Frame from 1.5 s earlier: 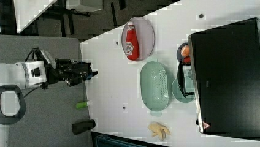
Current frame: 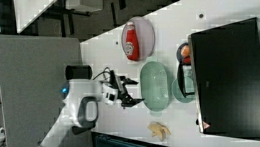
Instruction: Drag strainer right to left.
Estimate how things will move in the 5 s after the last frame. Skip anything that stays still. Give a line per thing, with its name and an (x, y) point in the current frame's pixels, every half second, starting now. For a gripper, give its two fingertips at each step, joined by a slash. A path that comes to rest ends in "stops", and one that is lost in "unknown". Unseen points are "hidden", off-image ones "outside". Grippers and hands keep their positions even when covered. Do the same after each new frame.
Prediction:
green oval strainer: (156, 86) (156, 86) (153, 85) (148, 86) (140, 89) (132, 92) (126, 90) (121, 88) (115, 87) (110, 90) (107, 92)
robot gripper: (139, 83)/(145, 99) (150, 78)/(154, 94) (151, 76)/(155, 92) (148, 77)/(151, 92) (139, 80)/(141, 95) (130, 83)/(132, 98) (123, 81)/(124, 95) (118, 80)/(118, 94) (113, 79)/(113, 92) (108, 83)/(109, 95) (105, 84)/(107, 96)

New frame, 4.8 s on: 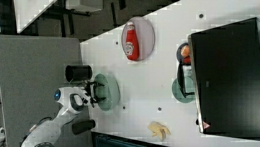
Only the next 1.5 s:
robot gripper: (104, 86)/(106, 98) (105, 81)/(108, 94) (94, 68)/(99, 83) (79, 54)/(87, 72)

